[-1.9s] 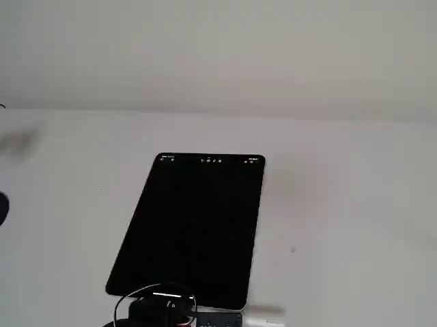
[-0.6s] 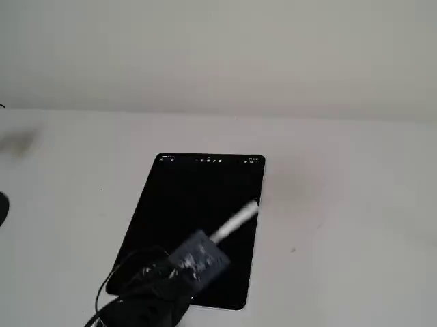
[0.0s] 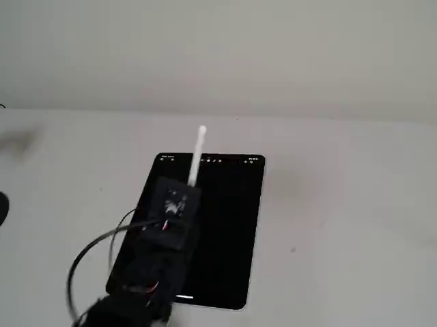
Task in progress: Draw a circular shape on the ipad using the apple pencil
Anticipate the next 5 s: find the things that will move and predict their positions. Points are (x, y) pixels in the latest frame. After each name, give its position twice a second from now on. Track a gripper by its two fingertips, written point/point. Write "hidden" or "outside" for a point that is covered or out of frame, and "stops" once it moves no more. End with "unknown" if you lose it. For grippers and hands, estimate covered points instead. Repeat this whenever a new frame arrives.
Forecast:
white Apple Pencil: (194, 173) (210, 161) (210, 164) (208, 165) (193, 169) (188, 175) (204, 173) (205, 169) (205, 163) (213, 155) (212, 176)
black robot gripper: (184, 202)/(194, 204) (202, 188)/(212, 189) (204, 191)/(213, 192) (202, 192)/(212, 193) (189, 198)/(199, 198) (186, 203)/(195, 202) (202, 199)/(212, 199) (203, 195)/(213, 194) (201, 187)/(211, 187) (191, 175)/(198, 179) (164, 172)/(166, 183)

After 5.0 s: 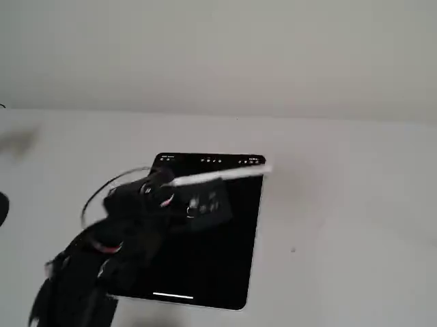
white Apple Pencil: (212, 176) (208, 233) (210, 277) (212, 297) stops
black robot gripper: (164, 172)/(166, 183) (154, 223)/(157, 234) (160, 268)/(161, 279) (161, 288)/(163, 298) stops

